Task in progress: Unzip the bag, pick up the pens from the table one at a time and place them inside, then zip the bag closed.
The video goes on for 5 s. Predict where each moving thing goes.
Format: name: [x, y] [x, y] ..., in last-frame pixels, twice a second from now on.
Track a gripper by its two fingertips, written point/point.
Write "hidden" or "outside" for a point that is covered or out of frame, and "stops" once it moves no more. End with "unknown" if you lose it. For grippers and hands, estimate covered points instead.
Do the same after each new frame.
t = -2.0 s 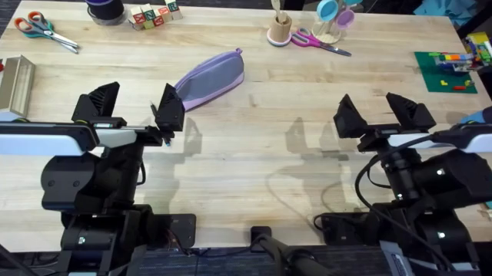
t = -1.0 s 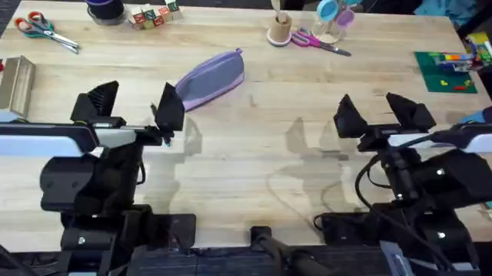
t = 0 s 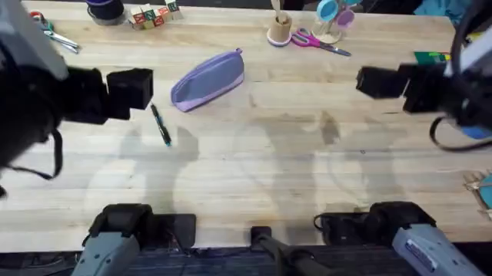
robot's left gripper: [64, 57]/[132, 67] [108, 58]/[161, 73] [136, 63]/[176, 84] [161, 68]/[191, 91] [176, 81]/[199, 103] [180, 78]/[202, 100] [180, 80]/[198, 97] [186, 84]/[186, 84] stops
robot's right gripper: [365, 75]/[409, 74] [355, 56]/[395, 55] [352, 56]/[391, 55] [352, 57]/[391, 54] [352, 53]/[392, 50] [353, 49]/[393, 45] [353, 49]/[393, 45] [350, 40]/[389, 36] [298, 58]/[320, 21] [286, 66]/[290, 16] [260, 39]/[272, 1]

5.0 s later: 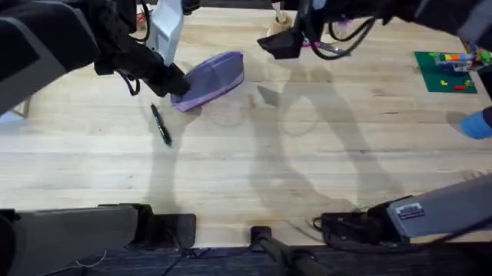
purple mesh zipper pouch: [208, 81] [208, 81] [208, 81] [208, 81] [208, 81] [208, 81] [209, 81] [212, 78] [218, 71] [222, 66] [223, 65]
robot's right gripper: [260, 39]/[272, 1] [252, 60]/[261, 31] [250, 60]/[259, 30] [240, 68]/[247, 39] [236, 72]/[240, 49] [236, 56]/[236, 56] [238, 55]/[238, 55] [239, 50]/[239, 50] [241, 36]/[241, 36] [241, 27]/[241, 27] [241, 24]/[241, 24]

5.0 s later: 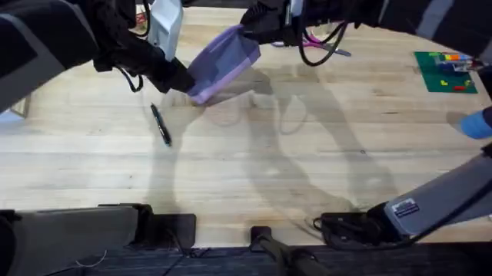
purple mesh zipper pouch: [223, 65] [216, 79] [211, 87] [211, 87] [211, 87] [211, 87] [211, 87] [211, 87] [211, 87] [211, 86] [206, 86]
robot's right gripper: [241, 24]/[241, 24] outside outside [260, 48]/[270, 8] [274, 65]/[285, 31] [269, 75]/[279, 45] [250, 83]/[257, 55] [246, 82]/[251, 61] [249, 71]/[249, 71] [249, 68]/[249, 68] [234, 67]/[234, 66]

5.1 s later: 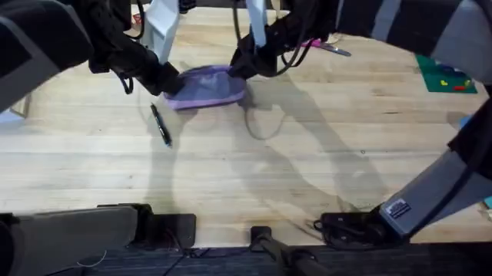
purple mesh zipper pouch: [205, 87] [200, 88] [201, 88] [203, 87] [202, 88] [202, 88] [197, 89] [192, 90] [203, 88] stops
robot's left gripper: [180, 83]/[180, 83] [175, 83]/[175, 83] [180, 82]/[180, 82] [181, 83]/[181, 83] [178, 83]/[178, 83] [180, 82]/[180, 82] [173, 84]/[173, 84] [168, 84]/[168, 84] [181, 81]/[181, 81] stops
robot's right gripper: [229, 70]/[229, 70] [217, 80]/[217, 79] [225, 66]/[225, 66] [214, 69]/[214, 69] [201, 71]/[201, 71] [213, 77]/[213, 77] [189, 72]/[189, 72] [176, 89]/[176, 88] [166, 110]/[175, 73] [218, 61]/[236, 22] [214, 59]/[251, 39]

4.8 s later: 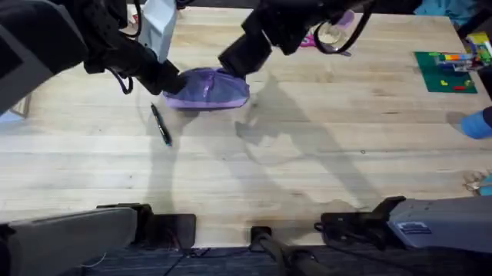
robot's right gripper: [226, 60]/[253, 27] [201, 53]/[245, 49] [207, 62]/[254, 59] [198, 70]/[237, 75] [191, 73]/[228, 80] [196, 77]/[221, 81] [205, 77]/[222, 80] [217, 77]/[219, 78] [218, 77]/[218, 77] [202, 72]/[202, 72] [189, 76]/[189, 76]

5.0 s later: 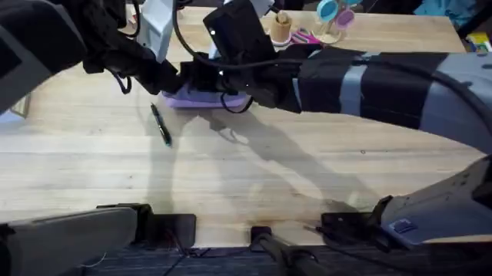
robot's left gripper: [181, 80]/[181, 80] [180, 81]/[180, 81] [182, 79]/[182, 79] [176, 64]/[200, 87] [168, 56]/[193, 83] [129, 54]/[157, 86] [116, 60]/[144, 91] stops
robot's right gripper: [189, 76]/[189, 76] [182, 74]/[194, 75] [187, 77]/[225, 75] [213, 61]/[250, 48] [216, 61]/[251, 44] [202, 40]/[235, 11] [198, 47]/[225, 14] [210, 28]/[211, 27] [209, 48]/[209, 48] [208, 70]/[208, 70] [206, 79]/[206, 79]

